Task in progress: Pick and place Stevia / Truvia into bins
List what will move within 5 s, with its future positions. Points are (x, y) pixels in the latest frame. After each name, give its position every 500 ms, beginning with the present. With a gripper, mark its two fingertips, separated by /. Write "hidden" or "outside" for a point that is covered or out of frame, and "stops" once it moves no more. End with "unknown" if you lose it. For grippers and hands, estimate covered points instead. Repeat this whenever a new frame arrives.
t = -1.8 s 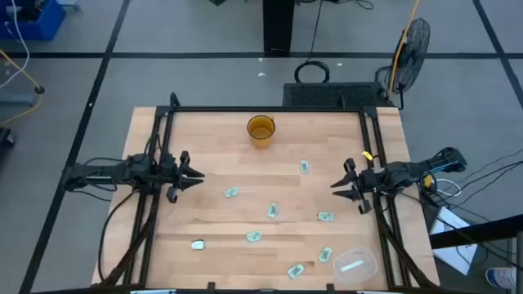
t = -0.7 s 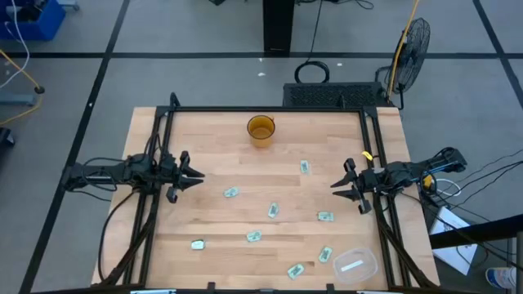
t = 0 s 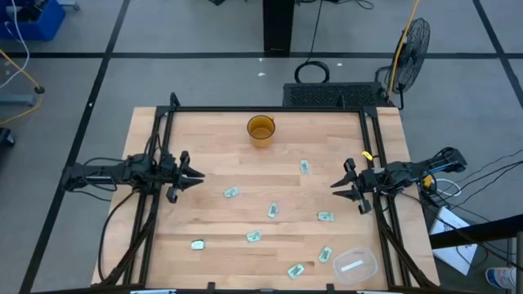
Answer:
robot's left gripper: (205, 177)/(203, 181) (205, 177)/(203, 181) (205, 177)/(203, 181) (205, 177)/(203, 181) (205, 174)/(204, 178) (198, 156)/(197, 161) (200, 146)/(201, 150) (208, 130)/(210, 134) (221, 128)/(224, 132) stops
robot's right gripper: (332, 194)/(331, 188) (332, 194)/(331, 188) (332, 194)/(331, 188) (332, 194)/(331, 188) (332, 194)/(331, 188) (338, 189)/(336, 183) (329, 174)/(329, 167) (314, 169)/(316, 162) (305, 177)/(305, 170) (305, 172)/(306, 167) (305, 174)/(305, 174)

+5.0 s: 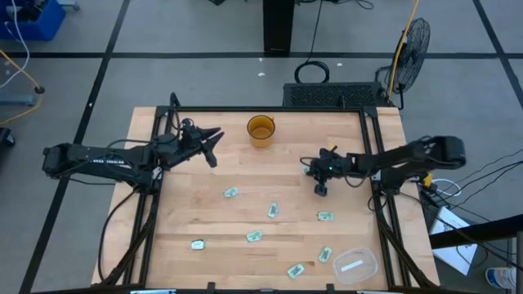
green sweetener packet: (307, 169) (332, 220) hidden hidden hidden (360, 266) (360, 266) (360, 266) (360, 266) (360, 266) (365, 269)
green sweetener packet: (325, 216) (325, 216) (325, 216) (325, 216) (325, 216) (325, 216) (325, 216) (325, 220) (325, 225) (336, 244) (350, 258)
robot's right gripper: (305, 174)/(305, 174) (339, 229)/(339, 229) (367, 266)/(367, 266) (360, 266)/(360, 266) (362, 267)/(362, 264) (353, 260)/(351, 256) (334, 212)/(334, 207) (329, 215)/(329, 212) (328, 221)/(328, 221) (342, 242)/(342, 242) (356, 257)/(356, 257)

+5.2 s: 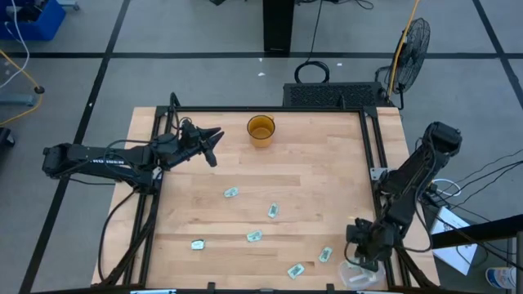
green sweetener packet: (368, 271) (365, 269) hidden hidden hidden hidden hidden (358, 241) hidden hidden hidden
green sweetener packet: (355, 262) (354, 269) (354, 269) (355, 258) hidden hidden hidden (353, 245) hidden hidden hidden
clear plastic container: (362, 272) (361, 272) (360, 271) (360, 261) (359, 252) (357, 248) stops
robot's right gripper: (357, 257)/(357, 257) (358, 263)/(358, 263) (360, 268)/(360, 268) (360, 260)/(361, 257) (358, 245)/(359, 241) (342, 238)/(341, 234) (327, 251)/(324, 243) (327, 252)/(325, 245) (327, 251)/(325, 246) (326, 249)/(326, 249) (337, 252)/(337, 252)

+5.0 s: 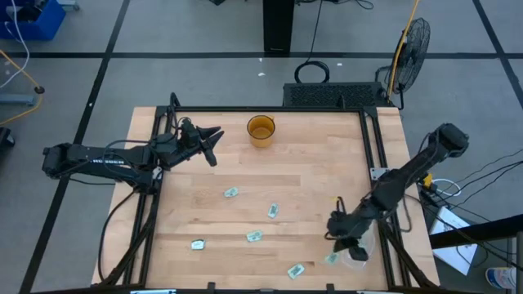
green sweetener packet: (333, 257) hidden hidden hidden (352, 245) stops
robot's left gripper: (221, 127)/(224, 131) (221, 127)/(224, 131) (221, 127)/(224, 131) (229, 151)/(231, 155) (223, 183)/(225, 186) (226, 188)/(229, 191) (226, 191)/(228, 194) (226, 189)/(228, 192) (224, 190)/(228, 196) (224, 196)/(226, 201) (228, 193)/(230, 197)
robot's right gripper: (337, 252)/(337, 252) (356, 247)/(356, 247) (356, 241)/(356, 238) (358, 245)/(358, 242) (333, 199)/(333, 195) (328, 184)/(329, 178) (322, 171)/(326, 161) (314, 168)/(317, 157) stops

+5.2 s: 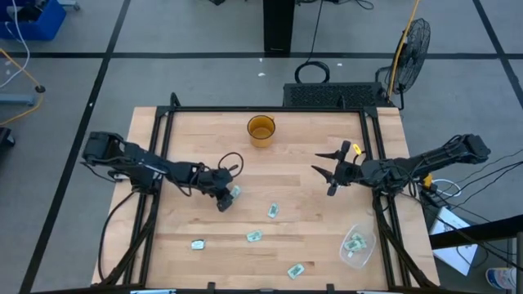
green sweetener packet: (235, 193) (245, 186) (267, 181) (285, 179) (292, 175) (293, 174) (300, 176) (331, 214) (351, 241) (356, 249) (355, 251)
robot's left gripper: (229, 195)/(231, 199) (233, 192)/(233, 193) (264, 181)/(264, 182) (287, 179)/(287, 179) (288, 176)/(288, 176) (289, 176)/(289, 176) (287, 168)/(287, 176) (284, 161)/(284, 169) stops
robot's right gripper: (312, 165)/(315, 154) (311, 171)/(313, 160) (298, 176)/(298, 165) (294, 180)/(294, 171) (295, 181)/(294, 173) (294, 176)/(294, 175) (299, 173)/(299, 173) (344, 229)/(344, 229) (358, 243)/(358, 243) (362, 240)/(362, 239) (368, 249)/(369, 246)

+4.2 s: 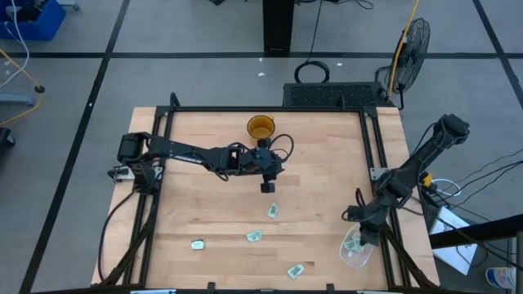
green sweetener packet: (273, 211) (273, 211) (273, 211) (273, 211) (273, 211) (272, 211) (283, 192) (293, 174) (301, 159) stops
robot's left gripper: (283, 160)/(284, 168) (283, 160)/(284, 168) (283, 160)/(284, 168) (272, 181)/(272, 189) (277, 197)/(276, 205) (273, 201)/(273, 206) (285, 182)/(285, 182) (302, 159)/(302, 159) (303, 153)/(303, 153) (301, 150)/(301, 150) (301, 149)/(301, 149)
robot's right gripper: (362, 245)/(362, 245) (361, 241)/(362, 239) (371, 253)/(371, 251) (334, 220)/(333, 216) (321, 193)/(321, 189) (319, 189)/(319, 182) (313, 185)/(313, 176) (314, 164)/(316, 157) (307, 164)/(309, 157) (303, 160)/(306, 153) (304, 155)/(307, 148)

